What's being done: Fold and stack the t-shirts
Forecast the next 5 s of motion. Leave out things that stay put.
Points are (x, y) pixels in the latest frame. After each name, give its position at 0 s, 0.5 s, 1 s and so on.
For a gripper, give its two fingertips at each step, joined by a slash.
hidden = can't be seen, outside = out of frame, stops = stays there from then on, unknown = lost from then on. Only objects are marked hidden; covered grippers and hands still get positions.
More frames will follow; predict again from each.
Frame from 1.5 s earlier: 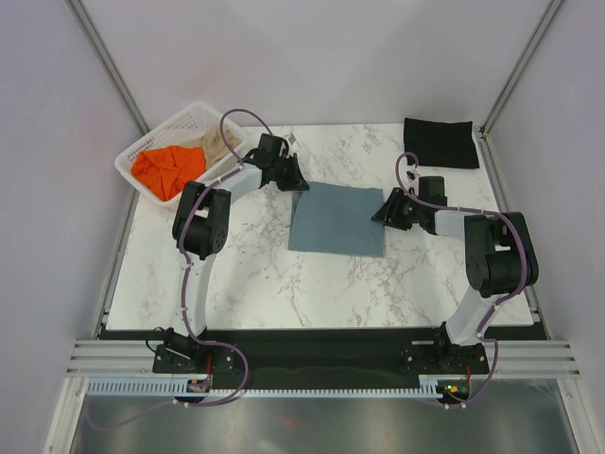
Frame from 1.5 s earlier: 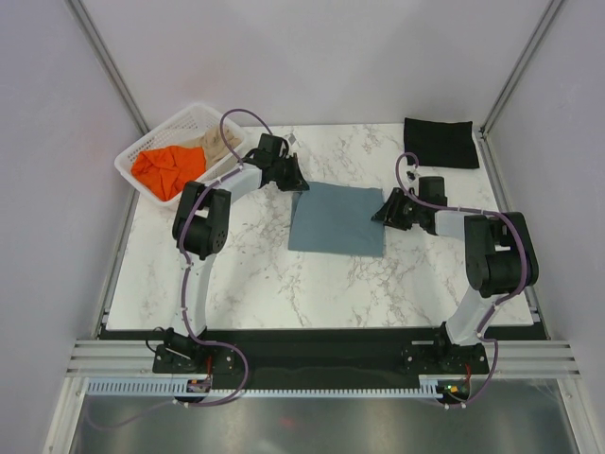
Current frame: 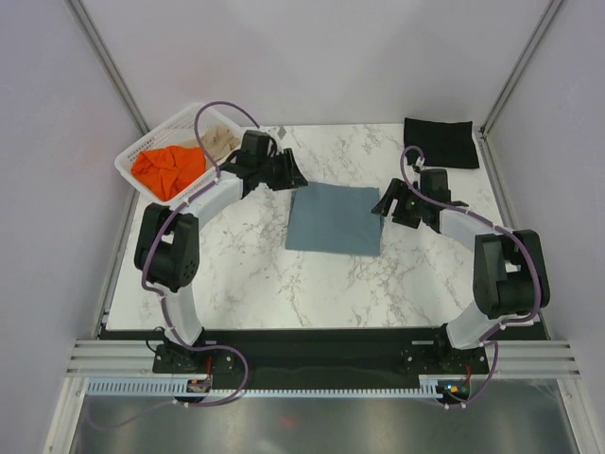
blue-gray folded t-shirt: (335, 219) (335, 218) (335, 218) (335, 218) (335, 216) (335, 216) (351, 204) (372, 189) (401, 169) (429, 144) (435, 136)
robot's left gripper: (299, 186)/(307, 185) (302, 227)/(311, 225) (302, 226)/(311, 224) (324, 223)/(333, 222) (320, 238)/(330, 236) (321, 237)/(330, 236) (312, 231)/(321, 228) (299, 209)/(309, 207) (296, 215)/(306, 213) stops
robot's right gripper: (373, 211)/(392, 219) (368, 205)/(383, 212) (366, 202)/(379, 208) (366, 199)/(383, 206) (363, 196)/(378, 201) (362, 199)/(368, 200) (366, 200)/(366, 200) (393, 168)/(393, 168) (426, 140)/(426, 140) (455, 112)/(455, 112) (468, 109)/(468, 109)

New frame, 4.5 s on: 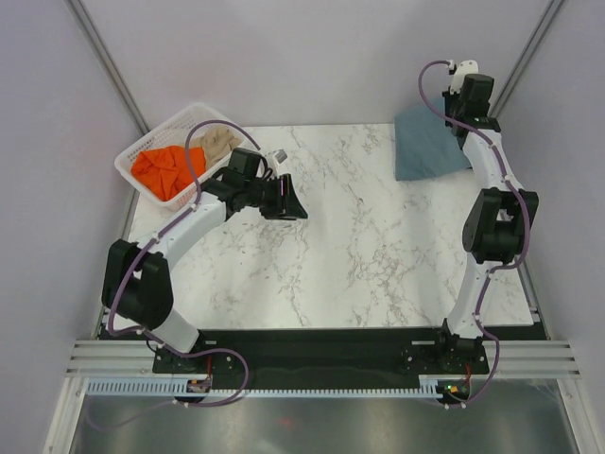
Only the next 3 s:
robot's left gripper: (297, 217)/(307, 216) (297, 219)/(307, 217) (297, 221)/(307, 220) (298, 207)/(307, 206) (281, 185)/(300, 194) (271, 204)/(290, 215) (271, 209)/(290, 219)
robot's right gripper: (456, 112)/(456, 112) (469, 108)/(469, 108) (467, 126)/(488, 132) (482, 101)/(512, 116) (439, 177)/(466, 191) (425, 214)/(450, 228) (428, 209)/(453, 223)

